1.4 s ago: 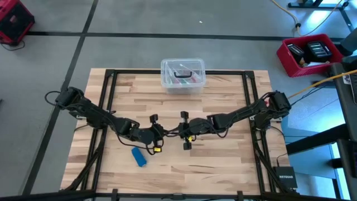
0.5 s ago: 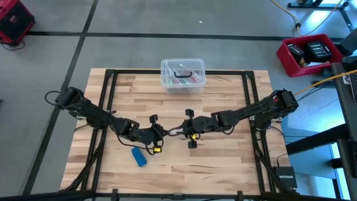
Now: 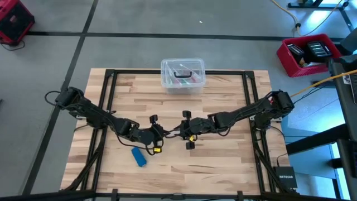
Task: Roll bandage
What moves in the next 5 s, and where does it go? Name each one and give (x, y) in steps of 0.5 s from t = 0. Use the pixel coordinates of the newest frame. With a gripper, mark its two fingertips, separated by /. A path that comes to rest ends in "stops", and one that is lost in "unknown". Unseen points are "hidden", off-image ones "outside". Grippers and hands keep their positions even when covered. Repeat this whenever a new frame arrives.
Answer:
clear plastic bag: (176, 132) (179, 131) (183, 130) (186, 129) (184, 129) (183, 128) (183, 128) (183, 127) (182, 130) (180, 137) (179, 138)
robot's left gripper: (170, 132)/(170, 132) (170, 132)/(170, 132) (170, 132)/(170, 132) (170, 132)/(170, 132) (173, 128)/(173, 131) (177, 124)/(178, 130) (179, 125)/(180, 127) (177, 123)/(177, 123) (177, 126)/(177, 126) (176, 133)/(176, 133) (176, 133)/(176, 133)
robot's right gripper: (175, 134)/(174, 129) (175, 131)/(175, 130) (181, 130)/(180, 129) (193, 128)/(193, 127) (190, 128)/(190, 127) (190, 128)/(190, 127) (190, 128)/(190, 127) (193, 129)/(193, 127) (194, 128)/(194, 126) (185, 135)/(185, 128) (185, 136)/(184, 130)

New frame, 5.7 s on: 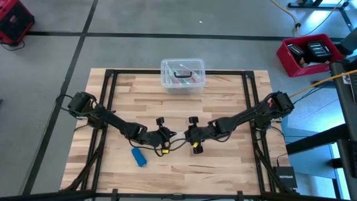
robot's left gripper: (176, 133)/(176, 133) (176, 133)/(176, 133) (176, 133)/(176, 133) (176, 133)/(176, 133) (176, 133)/(176, 133) (176, 130)/(176, 132) (175, 126)/(177, 131) (177, 129)/(179, 134) (177, 131)/(179, 136) (180, 136)/(181, 140) (179, 135)/(180, 139)
robot's right gripper: (185, 139)/(184, 133) (184, 142)/(184, 136) (183, 137)/(183, 132) (182, 139)/(182, 133) (184, 138)/(184, 132) (185, 137)/(185, 136) (180, 133)/(180, 133) (180, 134)/(180, 134) stops

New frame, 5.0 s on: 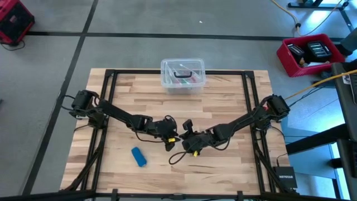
blue bandage roll: (139, 157) (139, 157) (139, 157) (139, 157) (139, 157) (139, 157) (139, 157) (139, 157) (142, 155) (145, 153) (144, 144)
clear plastic bag: (178, 139) (179, 130) (176, 132) (174, 133) (174, 135) (169, 130) (164, 124) (158, 119) (153, 118) (147, 117) (147, 117)
robot's left gripper: (179, 135)/(180, 139) (175, 122)/(175, 122) (173, 127)/(173, 127) (172, 130)/(172, 130) (174, 132)/(174, 132) (171, 131)/(171, 131) (163, 124)/(163, 125) (153, 120)/(153, 120) (144, 117)/(144, 117) stops
robot's right gripper: (180, 136)/(180, 136) (180, 138)/(180, 138) (181, 140)/(181, 140) (174, 139)/(174, 139) (175, 141)/(175, 141) (172, 146)/(172, 140) (164, 154)/(163, 141) (158, 158)/(157, 145) (142, 166)/(144, 154) (148, 159)/(149, 148) (160, 151)/(159, 140)

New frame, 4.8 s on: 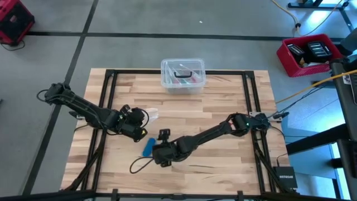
blue bandage roll: (149, 147) (133, 137) (129, 133) (127, 128) (127, 127) (126, 128) (125, 128) (134, 135) (161, 149) (180, 143) (184, 135)
clear plastic bag: (147, 117) (147, 117) (148, 116) (151, 117) (151, 120) (151, 122) (152, 122) (152, 126) stops
robot's left gripper: (143, 118)/(143, 118) (143, 118)/(143, 118) (145, 116)/(145, 116) (147, 115)/(148, 116) (134, 113)/(138, 117) (126, 123)/(130, 128) (124, 122)/(128, 127) (133, 135)/(135, 139) (160, 146)/(161, 152) (181, 141)/(181, 147) (185, 133)/(186, 139)
robot's right gripper: (158, 151)/(158, 139) (151, 155)/(148, 144) (151, 153)/(149, 142) (161, 159)/(158, 148) (163, 159)/(161, 149) (163, 162)/(161, 151) (162, 163)/(160, 152) (171, 163)/(169, 151) (192, 158)/(192, 147) (200, 147)/(203, 135) (190, 144)/(190, 132)

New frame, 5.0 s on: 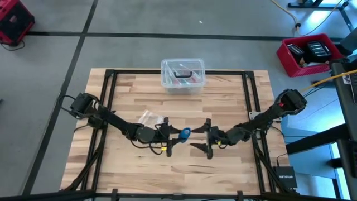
blue bandage roll: (184, 135) (184, 137) (184, 139) (185, 137) (187, 129) (192, 128) (196, 128) (196, 128) (196, 128) (196, 128) (194, 134)
robot's left gripper: (185, 133)/(186, 139) (185, 135)/(186, 141) (185, 137)/(185, 143) (184, 138)/(185, 144) (177, 131)/(178, 137) (164, 128)/(165, 133) (161, 125)/(163, 131) (158, 123)/(161, 129) (158, 125)/(162, 131) (157, 126)/(159, 130) (161, 129)/(161, 129)
robot's right gripper: (190, 144)/(190, 132) (186, 139)/(187, 127) (181, 147)/(181, 134) (180, 143)/(179, 137) (181, 133)/(181, 127) (190, 128)/(191, 123) (191, 129)/(193, 124) (191, 129)/(193, 124) (191, 129)/(193, 124) (191, 129)/(193, 124) (189, 132)/(191, 127)

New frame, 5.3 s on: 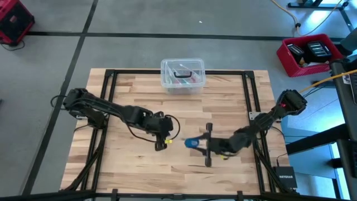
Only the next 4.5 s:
blue bandage roll: (192, 143) (187, 144) (183, 146) (185, 149) (196, 145) (204, 142) (206, 143) (208, 143) (209, 143) hidden
clear plastic bag: (158, 126) (164, 130) (170, 134) (173, 134) (181, 138) (186, 140) (186, 139) (186, 138) (185, 136) (182, 137)
robot's left gripper: (169, 134)/(169, 134) (178, 142)/(178, 142) (178, 141)/(178, 141) (181, 138)/(181, 138) (176, 137)/(176, 137) (178, 140)/(178, 140) (178, 138)/(178, 138) stops
robot's right gripper: (188, 145)/(188, 139) (181, 151)/(181, 145) (179, 152)/(179, 147) (181, 154)/(180, 149) (190, 148)/(190, 143) (201, 144)/(201, 138) (192, 153)/(192, 141) (180, 148)/(180, 138) (182, 145)/(181, 138) (181, 144)/(181, 143)

